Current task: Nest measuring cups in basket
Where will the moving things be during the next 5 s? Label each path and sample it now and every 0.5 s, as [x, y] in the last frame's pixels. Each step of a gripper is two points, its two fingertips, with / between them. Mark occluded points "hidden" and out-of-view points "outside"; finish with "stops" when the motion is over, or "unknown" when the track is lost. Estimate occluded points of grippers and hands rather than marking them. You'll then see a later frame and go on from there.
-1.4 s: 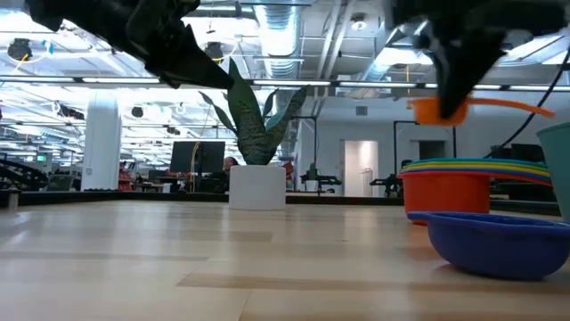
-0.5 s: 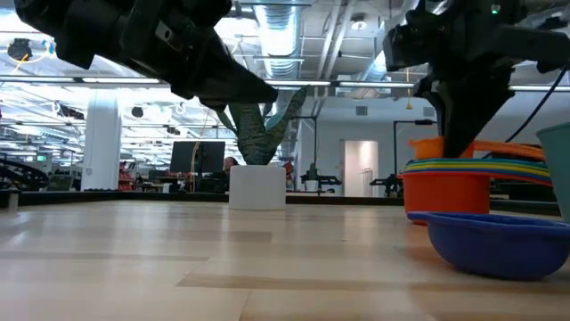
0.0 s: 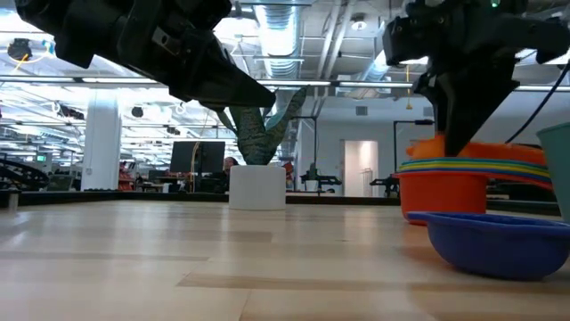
orange measuring cup: [461, 153] [459, 159] [456, 164] stops
purple measuring cup: [504, 243] [504, 243] [504, 243] [506, 243] [510, 243] [481, 219] [447, 139] [454, 114] [462, 133] [464, 144] [464, 146]
robot's left gripper: [274, 100]/[274, 100] [273, 103]/[273, 103] [271, 109]/[271, 109] [273, 109]/[273, 109] [274, 110]/[274, 110] stops
robot's right gripper: [452, 156]/[444, 156] [413, 51]/[402, 74] [473, 41]/[432, 73] outside/[542, 248] outside/[560, 256] [533, 231]/[528, 232] [396, 86]/[396, 86] [444, 110]/[443, 110] [455, 132]/[451, 132] [454, 136]/[449, 135] [463, 137]/[457, 137]

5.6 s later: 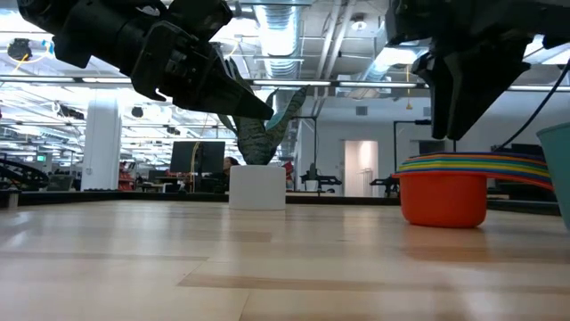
robot's left gripper: [272, 114]/[272, 114] [271, 116]/[271, 116] [270, 120]/[270, 120] [303, 84]/[303, 84] [350, 78]/[350, 78] [399, 131]/[396, 134] [397, 114]/[382, 131] [372, 103]/[365, 113] [415, 110]/[401, 126] [426, 119]/[410, 146] [428, 132]/[410, 159]
robot's right gripper: [452, 140]/[437, 138] [438, 98]/[427, 100] [487, 86]/[478, 85] [474, 38]/[470, 37] [524, 79]/[518, 77] [538, 95]/[532, 92] [549, 106]/[543, 103] outside outside [563, 88]/[550, 89] [564, 87]/[551, 89]

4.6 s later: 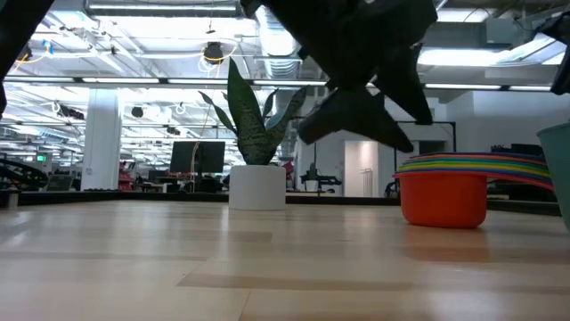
snake plant in white pot: [257, 152] [257, 152] [255, 152] [250, 152] [242, 153] [238, 153] [238, 153] [238, 153] [238, 153] [242, 153] [254, 153]
robot's left gripper: [426, 119]/[409, 146] [430, 130]/[413, 156] [368, 113]/[353, 135] [291, 116]/[286, 123] [232, 104]/[228, 110] [195, 90]/[196, 91] [179, 142]/[183, 145] [188, 171]/[188, 171] [186, 164]/[186, 164] [211, 174]/[211, 174] [229, 178]/[229, 178]
robot's right gripper: [563, 88]/[551, 89] [564, 87]/[551, 89] [524, 85]/[516, 86] [431, 81]/[427, 81] [418, 103]/[415, 102] [399, 94]/[396, 96] [391, 103]/[388, 105] [406, 96]/[402, 97] stops

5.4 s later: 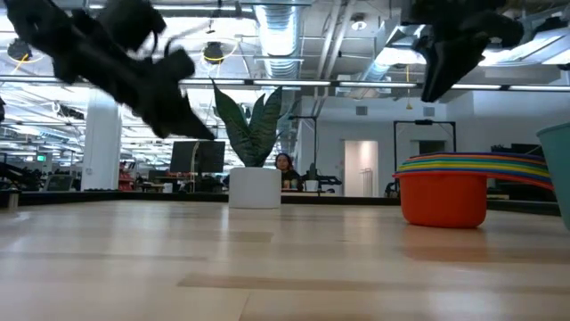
orange measuring cup: [458, 168] [458, 168] [458, 168] [458, 168] [458, 168] [459, 167] [463, 166] [462, 164] [462, 160] [461, 161] [466, 144]
purple measuring cup: [460, 161] [460, 161] [460, 161] [460, 161] [460, 161] [461, 161] [465, 160] [464, 158] [464, 154] [463, 155] [468, 139]
red measuring cup with nested colorful cups: [452, 191] [452, 191] [452, 191] [452, 191] [452, 191] [454, 191] [458, 190] [457, 189] [457, 185] [457, 185] [462, 167]
robot's left gripper: [217, 145]/[217, 145] [233, 111]/[233, 111] [235, 117]/[235, 117] stops
robot's right gripper: [427, 102]/[421, 101] [433, 106]/[427, 111] [443, 149]/[430, 157] [438, 147]/[423, 159] [435, 149]/[421, 162] [437, 166]/[422, 184] [443, 173]/[426, 193] [437, 184]/[425, 201] [432, 186]/[424, 196] [422, 175]/[416, 181] [425, 168]/[419, 173]

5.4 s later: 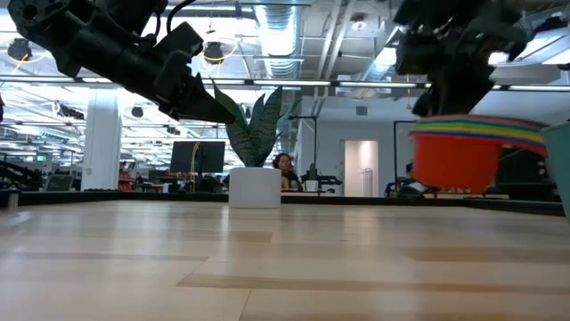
red measuring cup with nested colorful cups: [466, 152] [536, 66] hidden hidden hidden hidden hidden hidden hidden hidden hidden
robot's left gripper: [234, 121]/[234, 121] [234, 120]/[234, 120] [234, 120]/[234, 120] [235, 120]/[235, 120] [235, 119]/[235, 119] [236, 117]/[236, 117] [237, 113]/[237, 113] [214, 38]/[214, 38] [198, 65]/[198, 65] [186, 87]/[186, 87] [167, 83]/[167, 83]
robot's right gripper: [436, 137]/[430, 143] [498, 60]/[487, 73] outside outside outside outside outside outside/[568, 42] outside outside/[513, 2] [552, 0]/[504, 28]

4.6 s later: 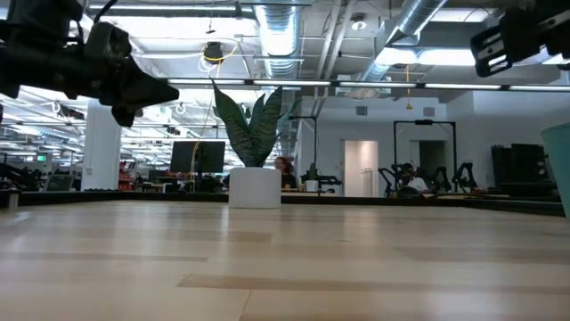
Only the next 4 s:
robot's left gripper: [180, 94]/[180, 94] [165, 82]/[165, 82] [157, 78]/[157, 78] [157, 88]/[157, 88] stops
robot's right gripper: outside/[508, 8] [543, 10]/[500, 35] [517, 30]/[483, 51] [498, 42]/[470, 61] stops

